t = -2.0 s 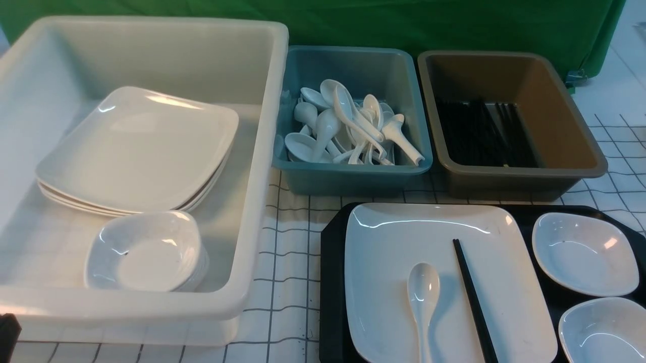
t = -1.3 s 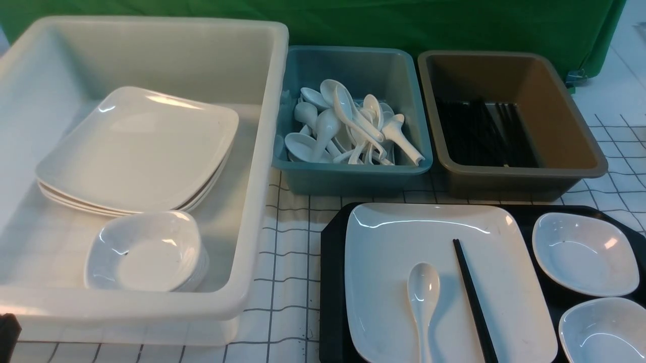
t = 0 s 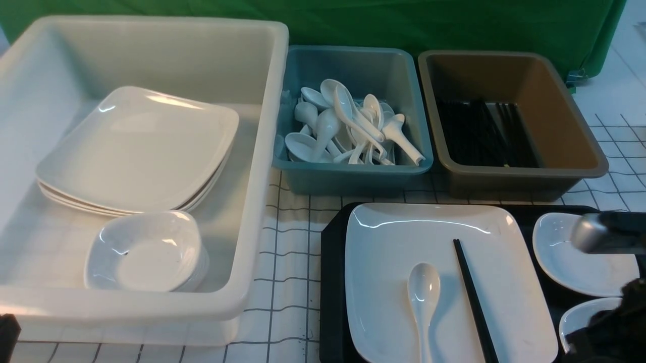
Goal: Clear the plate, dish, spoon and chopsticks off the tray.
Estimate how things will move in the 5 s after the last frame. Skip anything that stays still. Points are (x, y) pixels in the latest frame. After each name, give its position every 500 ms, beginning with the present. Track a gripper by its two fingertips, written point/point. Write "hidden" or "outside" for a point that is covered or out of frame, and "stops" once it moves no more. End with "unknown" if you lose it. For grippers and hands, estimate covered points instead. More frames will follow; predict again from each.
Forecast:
black chopsticks: (477, 308) (489, 307) (501, 306) (519, 262) (542, 85) (493, 91) (493, 134) stops
robot's left gripper: (3, 322)/(6, 322) (3, 322)/(6, 322) (3, 322)/(6, 322) (3, 322)/(6, 322) (3, 322)/(6, 322) (3, 322)/(6, 322) (3, 322)/(6, 322) (3, 322)/(6, 322) (3, 322)/(6, 322) outside/(3, 310) outside
robot's right gripper: (575, 362)/(586, 361) (484, 326)/(515, 314) (472, 339)/(498, 330) (516, 309)/(530, 304) (529, 63)/(542, 64) (474, 115)/(492, 117) (564, 123)/(567, 122) (594, 241)/(597, 240) (413, 352)/(446, 339) (434, 355)/(447, 347) (547, 318)/(550, 316)

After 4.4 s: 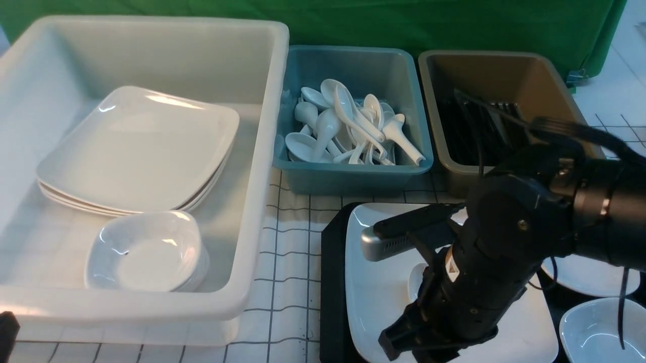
black chopsticks: (493, 134) (493, 134) (493, 134) (493, 134) (502, 137) (509, 139) stops
large white tub: (129, 173) (129, 173) (129, 173) (129, 173) (149, 188) (166, 200) (166, 200) (162, 199) (146, 197) (139, 196) (133, 195)
blue bin of spoons: (352, 121) (352, 121) (352, 121) (352, 121) (362, 123) (369, 125) stops
brown bin of chopsticks: (507, 125) (507, 125) (507, 125) (507, 125) (517, 126) (526, 127) stops
robot's left gripper: (2, 321)/(5, 321) outside outside (162, 249)/(164, 247) (324, 275)/(327, 274) (358, 258)/(370, 261) (267, 157)/(285, 163) (3, 258)/(3, 258) outside outside (214, 176)/(216, 175)
robot's right gripper: (410, 353)/(435, 341) (517, 328)/(520, 326) outside outside outside outside outside outside stops

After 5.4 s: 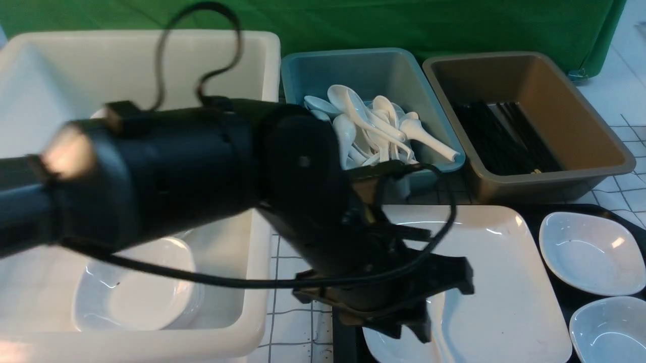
white spoon: (431, 309) (435, 309) (439, 310) (454, 264) (427, 168) (355, 120) (359, 126) hidden hidden (359, 126) (359, 126)
robot's left gripper: (400, 323)/(422, 322) (445, 328)/(472, 333) (433, 343)/(458, 348) (449, 338)/(455, 340) (424, 88)/(429, 88) (339, 92)/(360, 88) outside (397, 279)/(398, 279) outside (344, 263)/(364, 277) (178, 164)/(179, 164)

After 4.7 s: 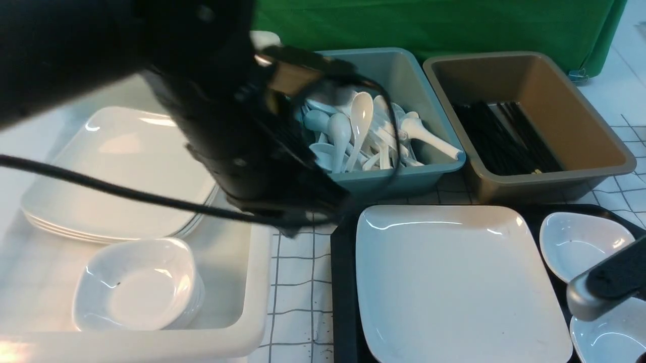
small white dish: (619, 339) hidden hidden hidden (599, 248) (325, 226) (197, 238) (158, 266) (134, 283) (141, 278) (141, 277)
robot's left gripper: (301, 226)/(305, 228) (142, 157)/(143, 157) (139, 146)/(140, 146) (140, 143)/(141, 144) (128, 123)/(129, 123) (6, 111)/(7, 111) outside outside outside outside outside
robot's right gripper: outside outside outside/(621, 353) outside (622, 309)/(628, 305) (353, 251)/(356, 244) (121, 265)/(122, 257) (153, 291)/(155, 266) (157, 261)/(168, 213) (549, 110)/(551, 108) (572, 320)/(601, 296)

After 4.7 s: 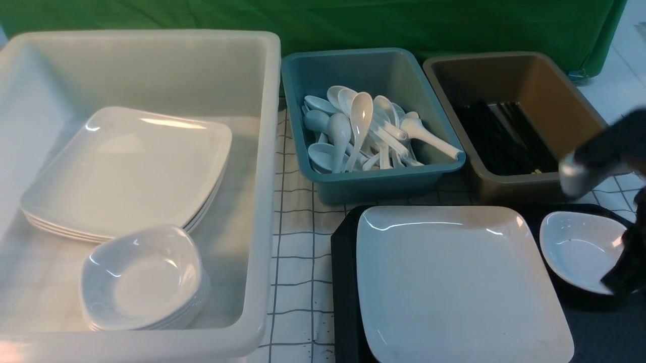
small white dish: (593, 253) (593, 253) (600, 250) (615, 237) (308, 200) (149, 254) (131, 278) (136, 277) stops
white square plate: (459, 289) (459, 289) (459, 289) (471, 285) stops
black tray: (502, 290) (502, 290) (502, 290) (512, 290) stops
robot's left gripper: outside outside outside outside outside outside outside outside (101, 50)/(103, 49) (330, 125)/(332, 124) (327, 166)/(329, 166)
robot's right gripper: (628, 263)/(635, 258) (578, 317)/(606, 282) (592, 302)/(602, 272) (616, 276)/(619, 270) (338, 205)/(343, 198) (143, 284)/(144, 274) (146, 295)/(151, 258) (270, 215)/(275, 186) outside outside outside

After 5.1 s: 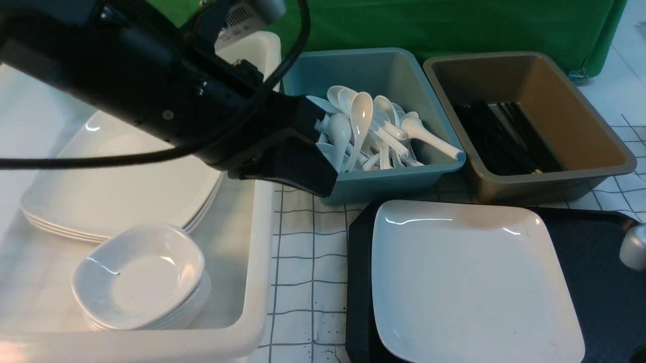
white square plate: (473, 284) (473, 284) (475, 286) (478, 290) (514, 295) (528, 296) (531, 296) (536, 295) (541, 291) (545, 274) (537, 209)
robot's left gripper: (323, 177)/(325, 177) (307, 181)/(309, 181) (310, 154)/(312, 154) (312, 137)/(314, 137) (376, 244)/(392, 245) (395, 346)/(443, 354) (405, 333)/(452, 333) (430, 328)/(475, 326) (453, 323)/(477, 321) (480, 327)/(487, 326) (459, 239)/(465, 237)
robot's right gripper: outside (576, 312)/(585, 315) (572, 310)/(594, 317) (572, 320)/(580, 322) (629, 326)/(639, 329) (629, 326)/(639, 329) (629, 326)/(639, 329) (629, 329)/(639, 333) (627, 329)/(639, 333) (618, 340)/(630, 340) (623, 289)/(638, 289)

